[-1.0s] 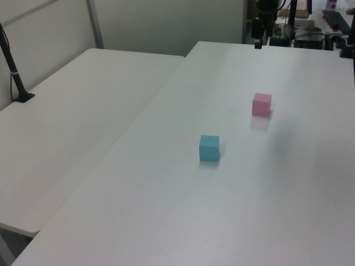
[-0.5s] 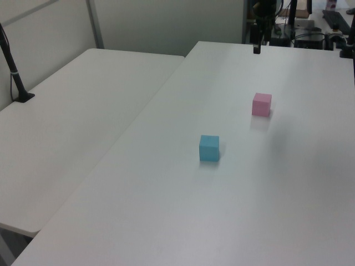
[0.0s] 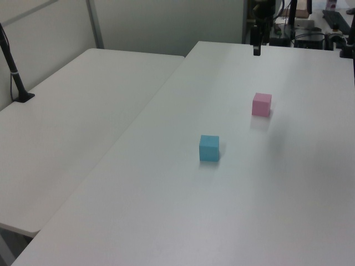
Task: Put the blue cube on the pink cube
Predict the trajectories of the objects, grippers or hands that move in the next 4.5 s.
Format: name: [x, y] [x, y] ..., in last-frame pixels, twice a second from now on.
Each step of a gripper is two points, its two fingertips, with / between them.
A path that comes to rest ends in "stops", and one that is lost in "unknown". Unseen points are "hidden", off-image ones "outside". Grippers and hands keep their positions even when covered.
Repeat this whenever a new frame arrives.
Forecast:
blue cube: [209, 149] [209, 149] [209, 149] [209, 148] [207, 146] [223, 100] [248, 83] [260, 87] [262, 89] [263, 91]
gripper: [266, 43]/[257, 55] [241, 74]/[234, 86] [218, 112]/[214, 127] [212, 130]/[209, 147] [213, 143]/[210, 155] [219, 103]/[216, 112] [258, 77]/[255, 85] [265, 84]/[262, 92] [267, 83]/[263, 94] [266, 71]/[260, 84]

